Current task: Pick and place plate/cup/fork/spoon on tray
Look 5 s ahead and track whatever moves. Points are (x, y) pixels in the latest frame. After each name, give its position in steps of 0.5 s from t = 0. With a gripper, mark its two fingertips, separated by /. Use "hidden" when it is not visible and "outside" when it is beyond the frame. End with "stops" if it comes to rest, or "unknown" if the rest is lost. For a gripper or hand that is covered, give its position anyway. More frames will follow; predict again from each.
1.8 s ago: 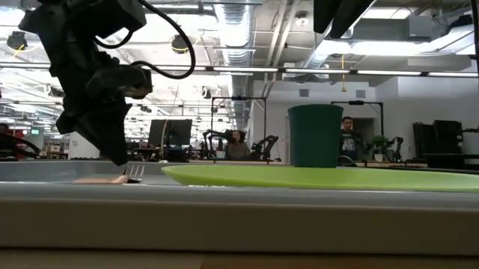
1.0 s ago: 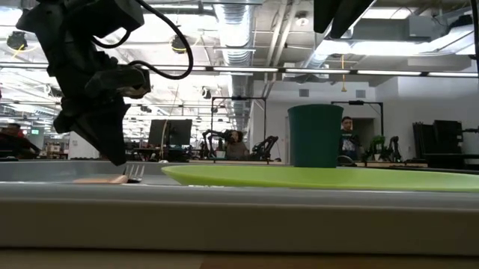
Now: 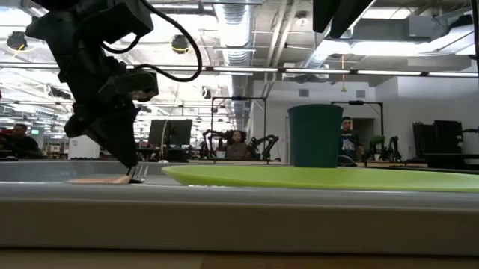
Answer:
fork with peach handle: (112, 177) (112, 177) (112, 177) (116, 177) (121, 178) stops
robot's left gripper: (135, 167)/(135, 167) (121, 169)/(121, 169) (128, 170)/(128, 170) (132, 172)/(132, 172) (143, 168)/(143, 168) (128, 172)/(128, 172) (137, 171)/(137, 171) (150, 166)/(150, 166) (133, 170)/(133, 170) (151, 172)/(151, 172) (146, 138)/(146, 138)

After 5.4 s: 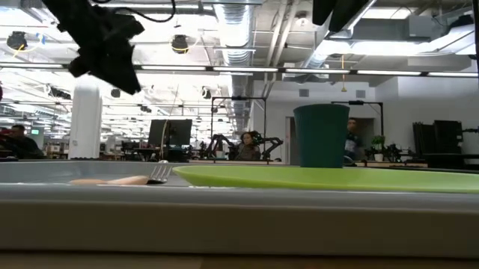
spoon with peach handle: (150, 163) (150, 163) (150, 163) (150, 163) (154, 163) (157, 133) (149, 81) (140, 34) (139, 23) stops
robot's left gripper: (135, 95)/(140, 93) (145, 123)/(158, 122) (148, 161)/(161, 161) (149, 174)/(159, 174) (155, 173)/(156, 173) (163, 144)/(163, 144) (165, 86)/(165, 86) (162, 23)/(162, 23) (158, 17)/(158, 16) stops
robot's right gripper: (316, 29)/(332, 36) (305, 32)/(322, 39) (304, 34)/(321, 40) (304, 34)/(321, 40) (304, 34)/(320, 40) (280, 34)/(297, 41) (225, 16)/(239, 23) outside outside/(194, 3) outside/(185, 17) (175, 9)/(177, 10)

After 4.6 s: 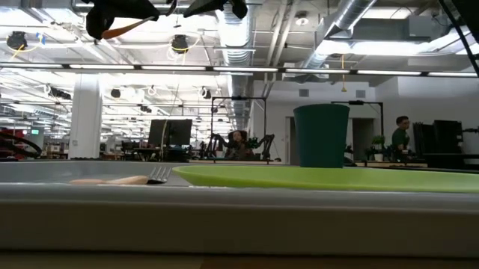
spoon with peach handle: (139, 22) (142, 22) (154, 24) (71, 42) (42, 118) (76, 119) (98, 113) hidden (171, 33) (85, 75) (72, 138)
robot's left gripper: (159, 16)/(159, 16) (159, 17)/(159, 16) outside outside outside outside outside outside outside outside outside
robot's right gripper: (167, 2)/(184, 17) (175, 8)/(177, 10) (178, 16)/(178, 16) (121, 31)/(122, 31) (74, 106)/(75, 106) (103, 117)/(103, 117) (166, 35)/(166, 35) outside (194, 29)/(194, 29) (130, 56)/(130, 56) (121, 103)/(121, 103)

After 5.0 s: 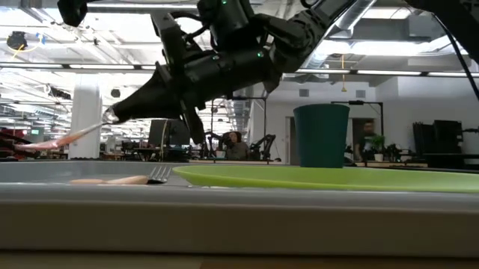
spoon with peach handle: (71, 136) (90, 163) (99, 166) (107, 170) (113, 171) (119, 172) (117, 173) (113, 173) stops
robot's left gripper: outside outside outside outside outside outside outside outside (122, 1)/outside (122, 5)/outside outside
robot's right gripper: (121, 102)/(121, 102) (118, 131)/(118, 132) (123, 142)/(125, 144) (126, 150)/(131, 155) (128, 152)/(133, 158) (126, 148)/(137, 162) (122, 143)/(133, 157) (117, 136)/(129, 150) outside/(156, 21) outside outside

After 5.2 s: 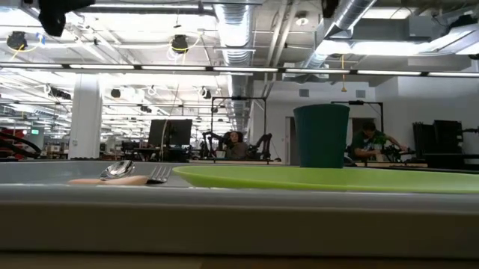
robot's left gripper: (96, 0)/outside (112, 31)/(109, 15) (112, 21)/(107, 4) (111, 18)/outside (113, 27)/(107, 10) (113, 40)/(109, 27) (111, 58)/(109, 47) (111, 72)/(111, 63) (115, 63)/(107, 53) (77, 30)/(44, 18) (77, 32)/(44, 18)
robot's right gripper: outside outside/(329, 11) outside outside outside outside (418, 23)/(398, 37) (399, 50)/(385, 60) stops

